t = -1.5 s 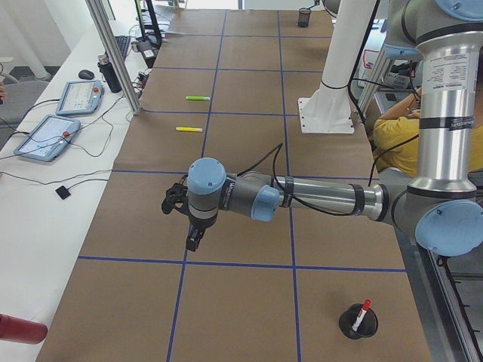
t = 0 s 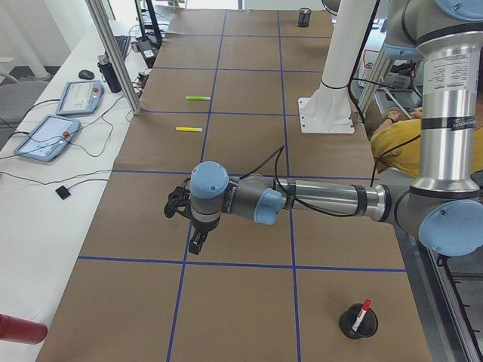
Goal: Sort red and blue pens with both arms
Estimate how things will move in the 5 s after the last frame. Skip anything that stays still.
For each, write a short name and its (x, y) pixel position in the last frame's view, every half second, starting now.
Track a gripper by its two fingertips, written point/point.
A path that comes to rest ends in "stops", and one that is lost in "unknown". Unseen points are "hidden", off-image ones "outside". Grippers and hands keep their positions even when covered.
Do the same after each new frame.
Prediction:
robot's left gripper: (197, 249)/(209, 225) (198, 251)/(210, 226) (198, 252)/(208, 227) (198, 254)/(207, 229) (199, 258)/(207, 231) (201, 260)/(208, 233) (204, 264)/(210, 237) (206, 267)/(212, 240) (206, 267)/(212, 240) (207, 268)/(213, 241) (210, 270)/(215, 243)
robot's right gripper: outside/(317, 0) outside outside outside (236, 9)/(236, 2) (236, 13)/(235, 6) stops

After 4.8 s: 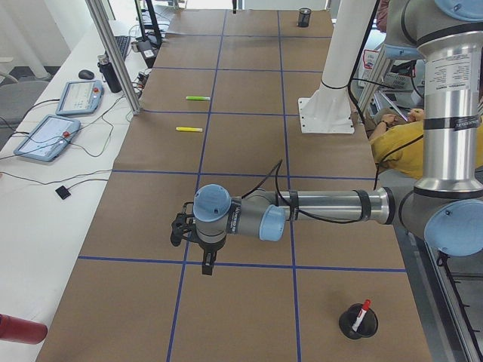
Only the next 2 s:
robot's left gripper: (209, 269)/(214, 242) (212, 272)/(217, 244) (217, 275)/(221, 247) stops

